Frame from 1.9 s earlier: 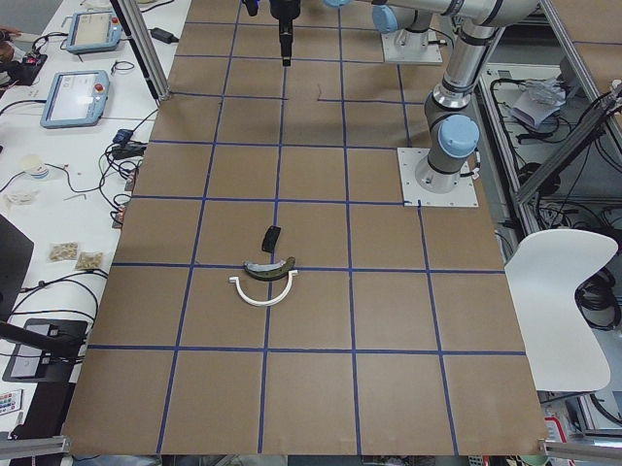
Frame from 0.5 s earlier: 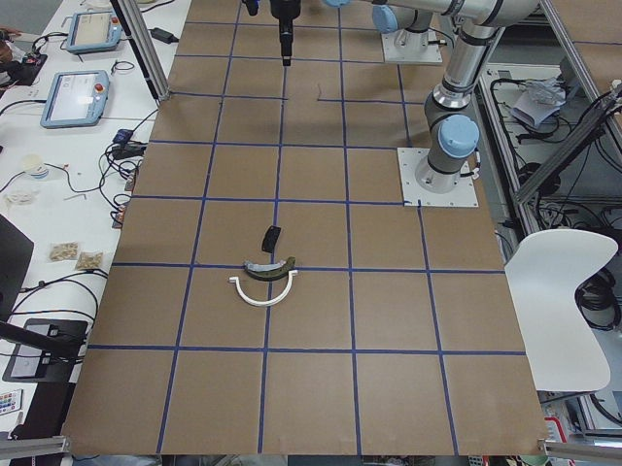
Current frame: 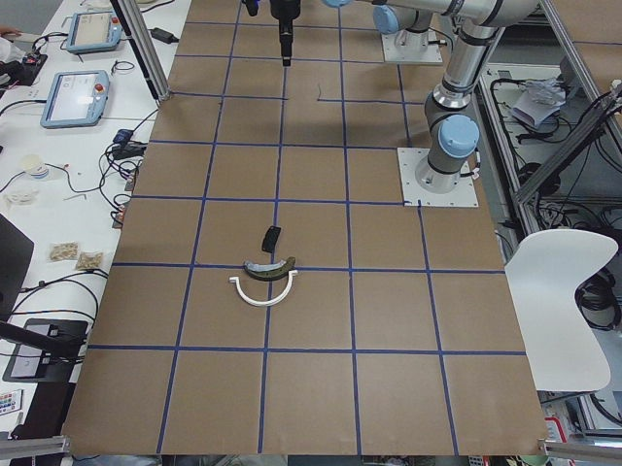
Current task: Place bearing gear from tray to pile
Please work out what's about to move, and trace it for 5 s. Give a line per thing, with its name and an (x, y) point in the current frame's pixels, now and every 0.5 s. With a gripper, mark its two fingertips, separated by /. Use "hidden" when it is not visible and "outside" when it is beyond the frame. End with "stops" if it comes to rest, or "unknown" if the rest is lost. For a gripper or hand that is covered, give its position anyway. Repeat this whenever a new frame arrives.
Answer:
small black bearing gear: hidden hidden hidden hidden hidden (286, 74) (287, 89) (288, 94) stops
robot's left gripper: (287, 66)/(286, 46) (287, 66)/(287, 46) (287, 66)/(286, 46) (287, 65)/(287, 46) (288, 65)/(287, 46) (293, 65)/(292, 46) (297, 79)/(296, 59) (287, 92)/(283, 73) (283, 86)/(283, 68) (284, 88)/(288, 72) (287, 93)/(294, 79)
robot's right gripper: outside outside outside (297, 18)/(298, 15) (292, 64)/(293, 60) (287, 76)/(289, 72) (282, 71)/(288, 58) (283, 29)/(288, 15) outside outside outside

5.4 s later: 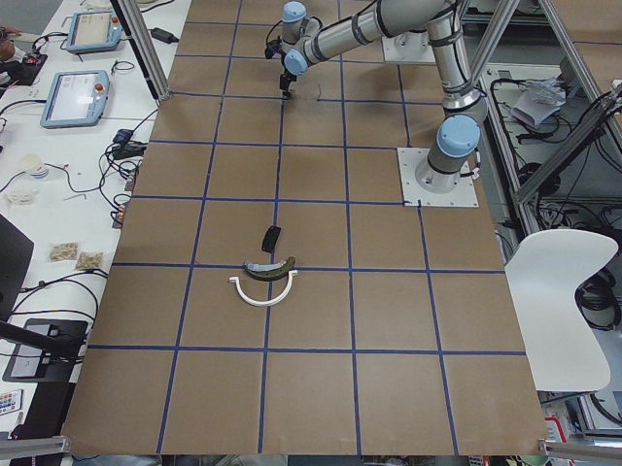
small black bearing gear: (288, 94) (285, 96) (283, 97) (283, 120) (284, 163) (286, 205) (289, 229) (294, 234) (298, 239) stops
robot's left gripper: (285, 97)/(293, 85) (284, 101)/(290, 92) (283, 101)/(284, 99) (271, 108)/(272, 106) (259, 155)/(259, 152) (282, 217)/(282, 213) (295, 230)/(295, 224) (292, 232)/(291, 214) (282, 207)/(281, 184) (274, 167)/(271, 144) (275, 143)/(272, 121)
robot's right gripper: outside outside outside outside outside outside outside outside outside (298, 42)/(297, 38) (298, 80)/(297, 76)

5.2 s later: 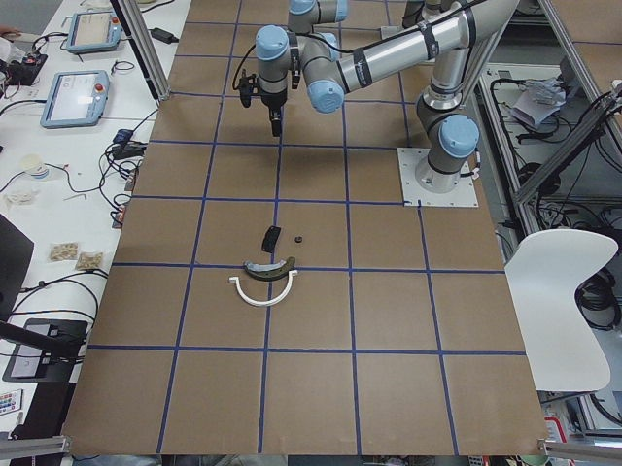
small black bearing gear: hidden hidden hidden hidden hidden hidden hidden (292, 102) (287, 101) (282, 110) (280, 163)
robot's left gripper: (277, 136)/(274, 114) (284, 124)/(280, 102) (291, 111)/(287, 91) (297, 104)/(293, 88) (291, 100)/(287, 85) (291, 106)/(287, 92) (294, 106)/(291, 98) (294, 106)/(292, 98) (291, 102)/(290, 97) (280, 106)/(280, 101) (274, 153)/(276, 147)
robot's right gripper: (295, 89)/(295, 85) (293, 88)/(293, 77) (293, 45)/(295, 32) (294, 5)/outside outside outside outside outside stops

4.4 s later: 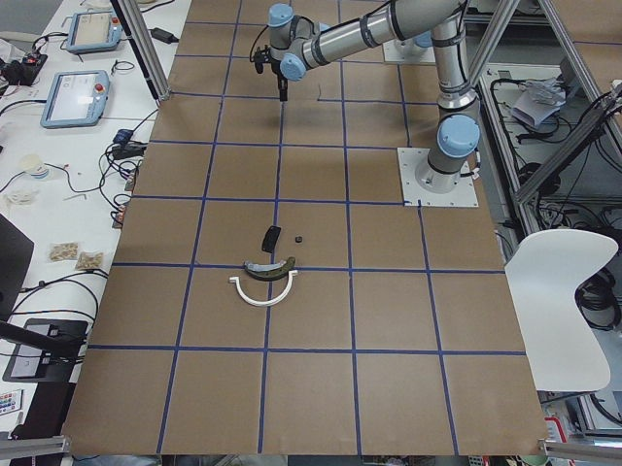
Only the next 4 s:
small black bearing gear: (283, 100) (280, 152) (278, 202) (285, 220) (291, 235) (294, 233) (297, 230) stops
robot's left gripper: (283, 102)/(283, 97) (274, 142)/(275, 136) (287, 200)/(289, 192) (296, 225)/(298, 217) (297, 231)/(298, 223) (297, 232)/(298, 224) (291, 230)/(296, 208) (276, 148)/(280, 126) (283, 80)/(284, 60)

